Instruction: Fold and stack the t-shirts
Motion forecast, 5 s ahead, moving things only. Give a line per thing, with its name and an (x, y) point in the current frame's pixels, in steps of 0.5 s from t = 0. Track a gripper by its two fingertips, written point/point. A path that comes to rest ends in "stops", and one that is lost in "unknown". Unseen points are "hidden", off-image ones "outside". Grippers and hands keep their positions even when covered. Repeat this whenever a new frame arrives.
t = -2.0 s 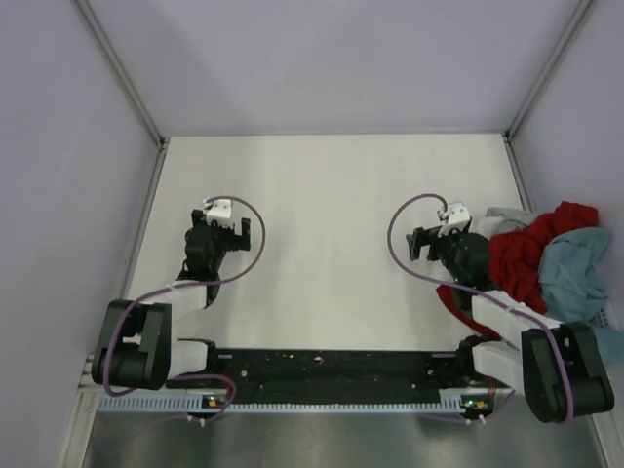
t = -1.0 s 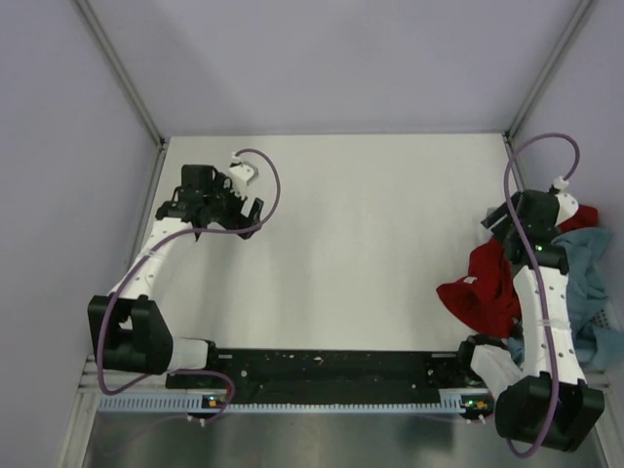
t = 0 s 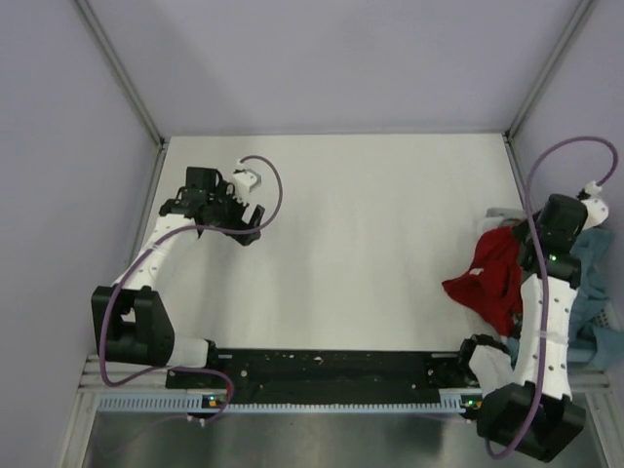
red t-shirt: (507, 267) (585, 184) (366, 190) (299, 240) (321, 263) (322, 263) (322, 263) (329, 221) (376, 222) (359, 172) (357, 209)
robot's left gripper: (236, 218)/(259, 235) (231, 208)/(256, 226) (198, 199)/(228, 207) (175, 198)/(207, 203) (209, 219)/(233, 237) (238, 246)/(250, 271) (241, 244)/(254, 270) (237, 222)/(254, 246) (259, 223)/(273, 250) (266, 206)/(281, 236) (298, 222)/(306, 243)
robot's right gripper: (526, 226)/(526, 226) outside (343, 113)/(344, 113) (321, 210)/(321, 209) (348, 221)/(371, 207) (390, 277)/(404, 273) (368, 293)/(370, 293) (366, 140)/(366, 139) (376, 136)/(377, 136) (381, 54)/(382, 54) (403, 179)/(404, 179)

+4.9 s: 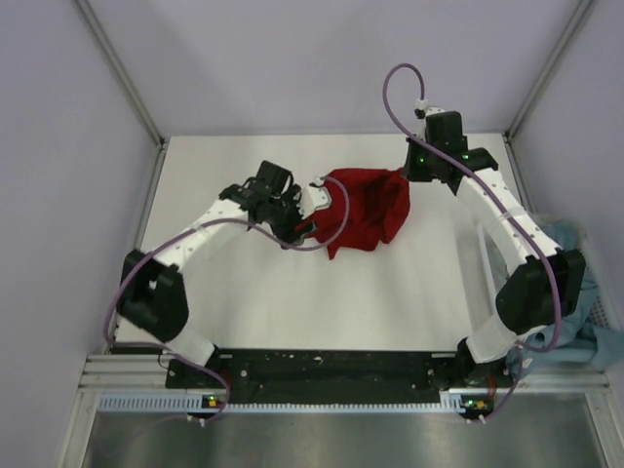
red t-shirt: (357, 208) (360, 216) (361, 215) (385, 195) (379, 238) (342, 242) (330, 240) (330, 241) (330, 241) (334, 233) (345, 210)
robot's left gripper: (292, 220)/(302, 243) (317, 208)/(323, 219) (324, 221)/(324, 221) (257, 151)/(257, 151) (216, 188)/(216, 188) (240, 182)/(240, 182) (219, 147)/(241, 162) (226, 252)/(232, 275) (221, 274)/(223, 288) (219, 263)/(219, 263) (174, 171)/(174, 171)
robot's right gripper: (402, 172)/(403, 172) (404, 184)/(405, 184) (414, 176)/(415, 176) (492, 140)/(493, 140) (559, 147)/(560, 147) (411, 112)/(411, 112) (387, 134)/(416, 130) (399, 255)/(429, 252) (399, 324)/(429, 323) (410, 304)/(411, 304) (501, 177)/(502, 177)

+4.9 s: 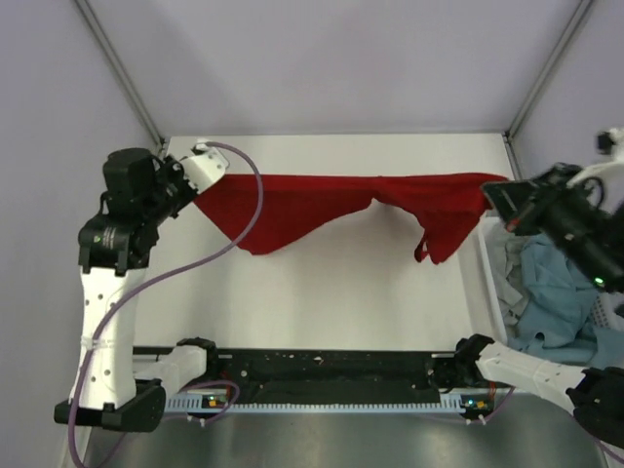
red t-shirt: (347, 207) (329, 229) (332, 138) (336, 133) (326, 194) (318, 237) (318, 237) (317, 238) (320, 225) (322, 218) (322, 215)
robot's left gripper: (181, 179)/(181, 179) (161, 150)/(161, 150) (167, 75)/(167, 75) (183, 113)/(183, 113) (204, 249)/(204, 249) (206, 297)/(210, 319) (223, 290)/(225, 303) (211, 310)/(211, 310) (217, 267)/(217, 267) (220, 245)/(220, 245) (218, 233)/(220, 235)
robot's right gripper: (483, 181)/(484, 181) (465, 126)/(466, 126) (460, 34)/(461, 34) (471, 106)/(471, 106) (403, 283)/(403, 283) (404, 308)/(404, 308) (414, 299)/(415, 299) (415, 298)/(415, 298) (414, 259)/(415, 259) (413, 234)/(414, 234) (415, 233)/(415, 233)

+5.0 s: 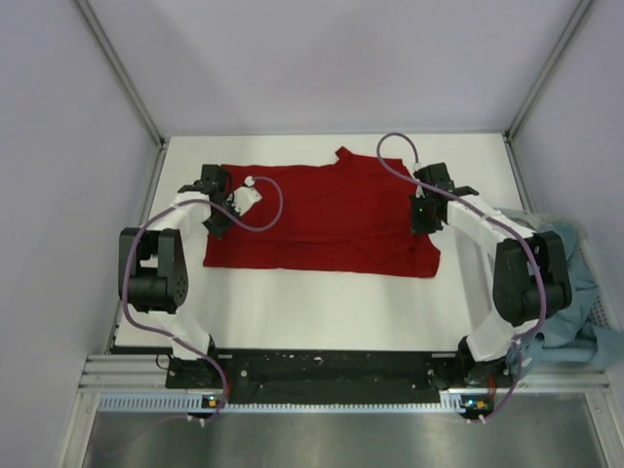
red t-shirt: (322, 215) (322, 215) (322, 215) (321, 218) (317, 229) (310, 242) stops
robot's left gripper: (218, 232)/(219, 234) (204, 183)/(213, 189) (212, 244)/(220, 259) (216, 253)/(216, 253) (207, 269)/(207, 269) (194, 277)/(201, 290) (312, 241)/(312, 254) (353, 261)/(349, 274) (350, 264)/(350, 264) (342, 266)/(342, 266) (341, 266)/(341, 266)
robot's right gripper: (414, 232)/(415, 232) (416, 205)/(435, 206) (426, 262)/(443, 266) (437, 270)/(437, 270) (438, 274)/(439, 275) (431, 279)/(454, 292) (425, 244)/(432, 245) (406, 245)/(415, 246) (404, 246)/(404, 246) (406, 244)/(413, 244) (402, 251)/(407, 252)

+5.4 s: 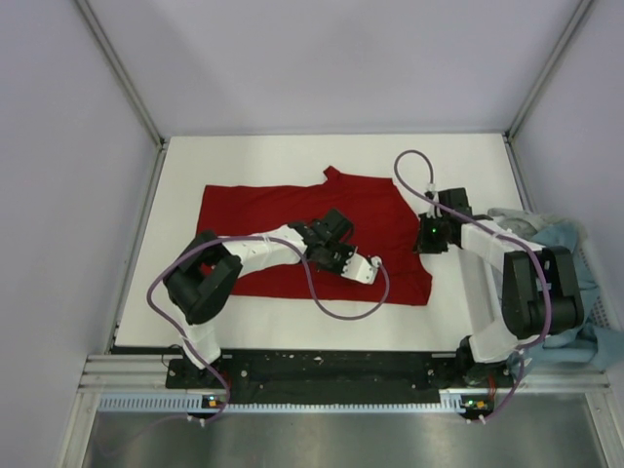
red t-shirt: (310, 242) (310, 242) (310, 242) (310, 242) (310, 250) (309, 258) stops
robot's left gripper: (338, 264)/(338, 264) (334, 258)/(333, 262) (256, 240)/(258, 250) (209, 273)/(212, 284) (211, 284)/(211, 284) (205, 303)/(207, 307) (184, 196)/(202, 217) (184, 193)/(202, 197) (190, 204)/(207, 202) (204, 204)/(204, 204) (197, 199)/(197, 199)
robot's right gripper: (414, 250)/(414, 250) (412, 248)/(423, 249) (426, 270)/(443, 277) (418, 298)/(434, 308) (430, 296)/(430, 297) (436, 303)/(441, 307) (411, 214)/(444, 228) (383, 177)/(400, 182) (371, 188)/(381, 193) (371, 200)/(372, 200) (383, 204)/(383, 204)

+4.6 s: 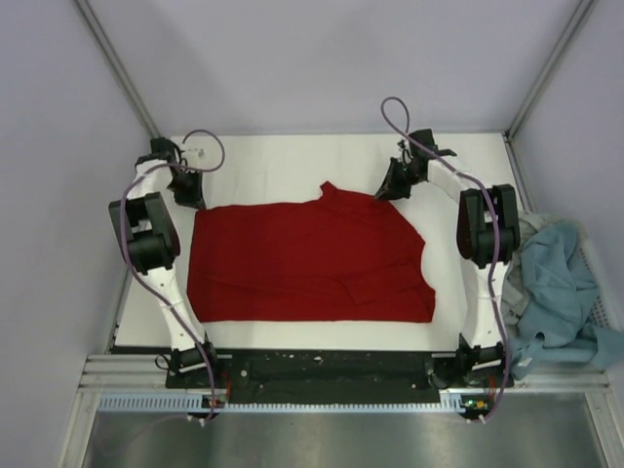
red t-shirt: (309, 260) (308, 263) (308, 263) (308, 263) (308, 264) (308, 276) (309, 278) (309, 278) (309, 278) (307, 269) (309, 278)
robot's left gripper: (205, 208)/(205, 208) (192, 202)/(197, 203) (190, 208)/(202, 207) (202, 209)/(209, 208) (208, 211)/(208, 211) (197, 228)/(197, 228) (200, 258)/(200, 258) (199, 252)/(199, 252) (198, 251)/(198, 251) (192, 217)/(192, 217) (191, 250)/(191, 250)
robot's right gripper: (374, 200)/(374, 200) (384, 212)/(384, 212) (379, 213)/(380, 214) (379, 213)/(380, 213) (383, 220)/(383, 221) (391, 252)/(392, 252) (399, 267)/(410, 269) (357, 220)/(370, 219) (356, 231)/(357, 231) (364, 208)/(365, 208) (366, 257)/(366, 257)

